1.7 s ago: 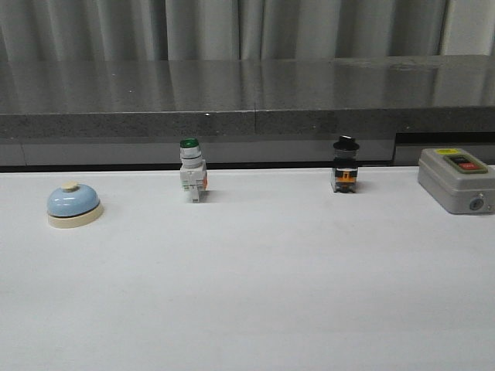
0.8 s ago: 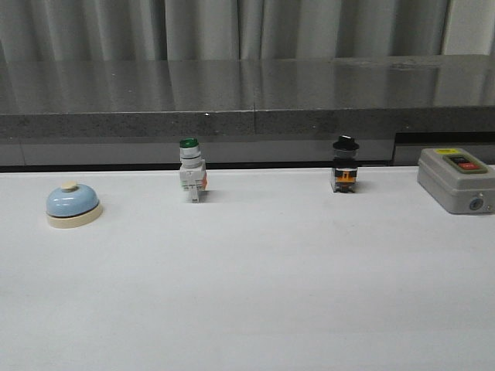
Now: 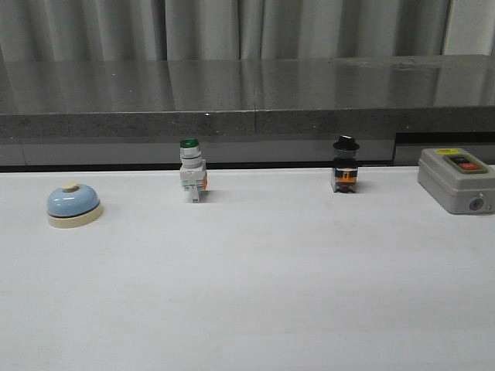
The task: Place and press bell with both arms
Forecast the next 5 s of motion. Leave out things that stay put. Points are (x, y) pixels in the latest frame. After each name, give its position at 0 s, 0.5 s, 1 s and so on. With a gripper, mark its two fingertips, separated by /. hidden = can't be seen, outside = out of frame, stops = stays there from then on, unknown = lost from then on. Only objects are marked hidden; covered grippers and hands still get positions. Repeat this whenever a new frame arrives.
blue bell with cream base: (74, 206) (74, 206) (74, 206) (74, 206) (74, 206) (75, 193) (76, 162) (112, 166) (172, 194) (232, 221) (256, 232)
robot's left gripper: outside outside outside/(32, 105) (42, 162)/(91, 159) (42, 205)/(89, 205) (53, 204)/(90, 203) (59, 188)/(91, 187) (93, 105)/(124, 105) (201, 127)/(234, 131) (247, 209)/(280, 220) (244, 221)/(284, 235)

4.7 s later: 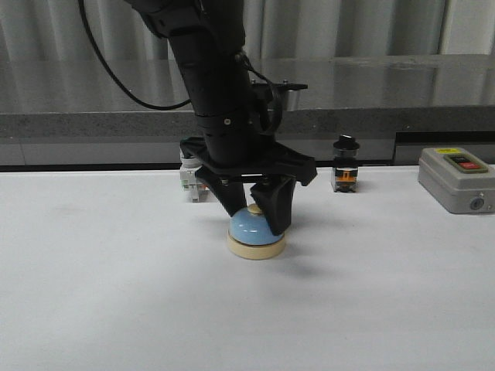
robot's left gripper: (246, 223)/(279, 235) (246, 215)/(288, 228) (250, 171)/(289, 180) (208, 92)/(210, 92) (97, 47)/(98, 47) outside outside outside outside outside outside

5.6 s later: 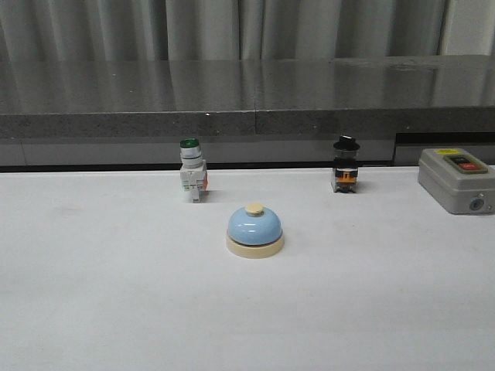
robot's right gripper: outside outside outside outside (485, 91)/(485, 91) (322, 128)/(322, 128) (262, 182)/(262, 182) (259, 219)/(259, 219) (277, 171)/(277, 171) (366, 137)/(366, 137) outside

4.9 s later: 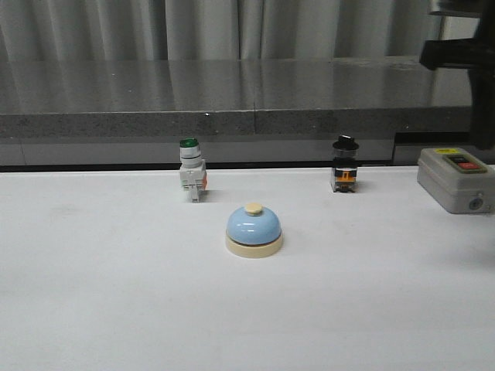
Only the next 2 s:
robot's right gripper: (482, 151)/(482, 151) outside outside outside outside

